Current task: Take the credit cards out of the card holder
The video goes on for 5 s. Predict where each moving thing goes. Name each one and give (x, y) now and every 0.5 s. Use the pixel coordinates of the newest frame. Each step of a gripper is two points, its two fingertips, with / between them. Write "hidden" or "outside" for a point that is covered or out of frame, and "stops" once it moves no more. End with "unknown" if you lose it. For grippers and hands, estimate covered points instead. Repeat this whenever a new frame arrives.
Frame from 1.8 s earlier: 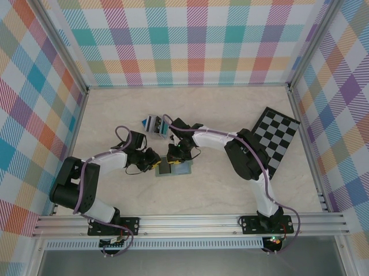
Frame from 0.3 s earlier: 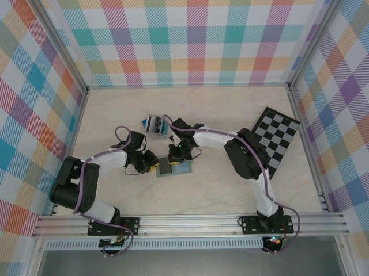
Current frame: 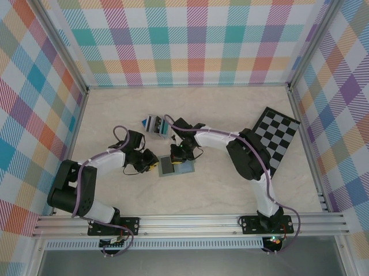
black credit card: (167, 165) (167, 165) (168, 164) (171, 164) (172, 164) (171, 164) (170, 164) (172, 163) (176, 161) (176, 156) (176, 151)
robot's left gripper: (156, 165)/(158, 164) (159, 161)/(161, 160) (161, 163)/(162, 163) (161, 163)/(161, 163) (160, 163)/(161, 162) (163, 163)/(164, 163) (164, 163)/(164, 163) (164, 163)/(164, 163) (163, 163)/(165, 162) (164, 157)/(172, 154) (172, 151)/(179, 146)
robot's right gripper: (174, 161)/(175, 161) (174, 161)/(174, 161) (174, 161)/(174, 161) (177, 160)/(177, 160) (179, 160)/(179, 160) (178, 160)/(179, 160) (173, 160)/(176, 160) (175, 160)/(176, 160) (184, 156)/(184, 156) (186, 152)/(186, 152) (183, 147)/(183, 147)

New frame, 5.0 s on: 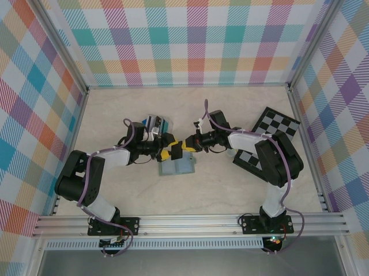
black credit card: (176, 151) (176, 148) (174, 151) (149, 140) (153, 128) (153, 125) (153, 126) (151, 126) stops
robot's left gripper: (173, 151)/(179, 146) (176, 148)/(178, 147) (173, 150)/(173, 150) (149, 138)/(149, 138) (151, 123)/(151, 123) (158, 119)/(158, 119) (159, 121)/(159, 121) (159, 123)/(159, 123) (155, 119)/(162, 121) (136, 106)/(153, 108) (124, 132)/(146, 134)
robot's right gripper: (183, 146)/(183, 147) (183, 144)/(183, 144) (184, 146)/(188, 149) (186, 137)/(199, 143) (190, 136)/(205, 141) (192, 141)/(207, 145) (192, 141)/(207, 145) (192, 141)/(207, 145) (192, 141)/(207, 146) (201, 134)/(218, 138) (209, 129)/(229, 132)

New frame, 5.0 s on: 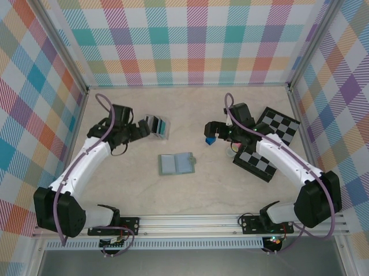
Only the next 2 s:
robot's left gripper: (124, 133)/(145, 135) (104, 147)/(126, 146) (104, 146)/(124, 147) (114, 136)/(134, 140) (115, 135)/(134, 139)
robot's right gripper: (210, 129)/(229, 132) (244, 127)/(265, 131) (253, 135)/(274, 137) (246, 132)/(265, 133) (244, 133)/(264, 133)

